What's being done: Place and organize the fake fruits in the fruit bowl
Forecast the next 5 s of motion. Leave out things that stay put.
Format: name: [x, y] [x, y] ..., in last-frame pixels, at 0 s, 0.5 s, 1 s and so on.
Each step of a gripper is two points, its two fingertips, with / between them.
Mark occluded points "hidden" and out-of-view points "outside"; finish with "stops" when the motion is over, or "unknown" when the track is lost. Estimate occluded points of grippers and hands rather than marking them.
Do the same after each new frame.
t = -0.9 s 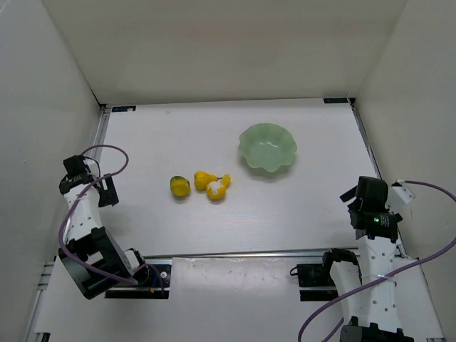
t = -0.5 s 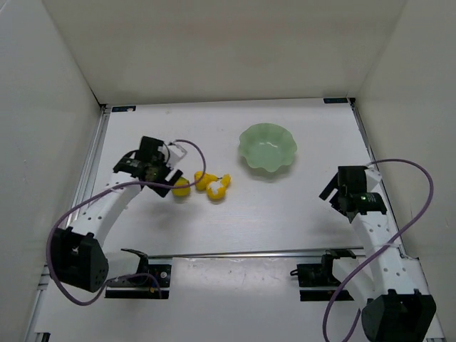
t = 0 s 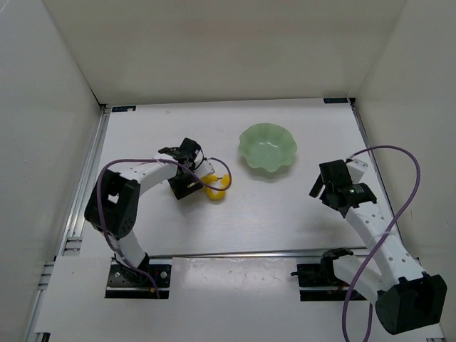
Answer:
yellow-green fake citrus fruit: hidden [176, 173] hidden [274, 143] [269, 142] stops
half-peeled fake lemon: [217, 188] [217, 188] [217, 188] [217, 188] [217, 188] [219, 190] [234, 178] [267, 157] stops
robot's left gripper: [171, 179]/[179, 197] [171, 170]/[178, 181] [222, 113]/[231, 124] [243, 120]/[257, 137] [157, 108]/[180, 115] [127, 149]/[151, 154] [129, 149]/[152, 154] [163, 157]/[182, 169] [192, 169]/[206, 185] [197, 170]/[206, 181] [236, 125]/[245, 137]
robot's right gripper: [320, 193]/[345, 206] [320, 190]/[344, 202] [314, 187]/[339, 199] [299, 178]/[325, 185] [215, 187]/[236, 175] [208, 198]/[221, 186] [218, 187]/[230, 180] [262, 133]/[285, 135] [273, 128]/[299, 132] [294, 137]/[320, 145] [311, 152]/[336, 162]

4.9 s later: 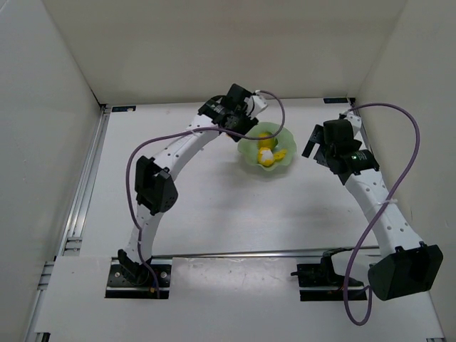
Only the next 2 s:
robot's left gripper: [229, 125]/[239, 137] [243, 121]/[257, 138] [166, 89]/[191, 99] [112, 175]/[137, 176] [114, 173]/[137, 170]
robot's right gripper: [310, 151]/[335, 161] [323, 151]/[350, 163] [319, 162]/[345, 174] [308, 172]/[333, 184] [304, 171]/[328, 183]

